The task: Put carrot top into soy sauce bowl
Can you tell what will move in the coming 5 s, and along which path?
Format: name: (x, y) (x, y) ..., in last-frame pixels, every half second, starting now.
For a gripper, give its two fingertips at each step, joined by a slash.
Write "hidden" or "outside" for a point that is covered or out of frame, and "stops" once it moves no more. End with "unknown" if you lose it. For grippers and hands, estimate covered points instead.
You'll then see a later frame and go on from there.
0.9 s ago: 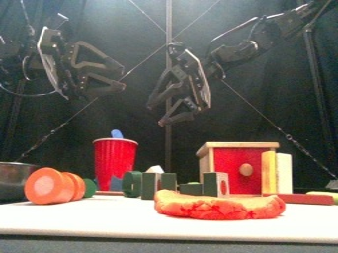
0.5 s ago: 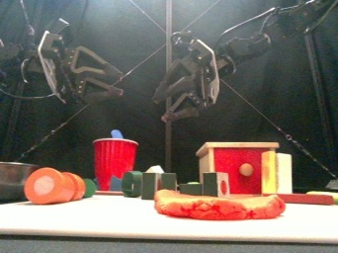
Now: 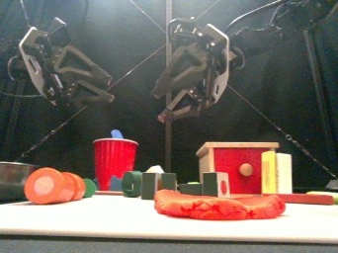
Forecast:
left gripper: (111, 81)/(113, 99) (86, 88)/(93, 106) (85, 97)/(80, 122) (92, 119)/(81, 144) (99, 140)/(84, 163) (105, 129)/(92, 152) (127, 79)/(119, 105) (116, 88)/(106, 109) (102, 130)/(86, 142) (92, 168)/(71, 172) (92, 187)/(73, 187)
right gripper: (155, 96)/(160, 119) (134, 116)/(146, 139) (139, 115)/(151, 138) (142, 114)/(154, 136) (144, 113)/(156, 136) (146, 115)/(158, 137) (150, 110)/(161, 132) (165, 88)/(173, 113) (177, 92)/(184, 116) (189, 96)/(194, 120) (194, 100)/(197, 123)

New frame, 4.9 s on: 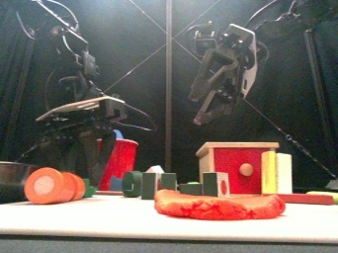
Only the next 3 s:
orange toy carrot top with green leaves: (76, 186) (73, 186) (76, 166) (37, 154) (6, 148) (12, 156) (18, 161)
left gripper: (94, 186)/(72, 186) (86, 192)/(76, 190) (89, 170)/(79, 168) (46, 160)/(37, 158) (12, 153)/(3, 151) (25, 149)/(12, 148) (38, 143)/(22, 145)
right gripper: (193, 99)/(196, 123) (196, 102)/(200, 125) (208, 104)/(209, 126) (212, 106)/(214, 128) (215, 109)/(217, 130) stops

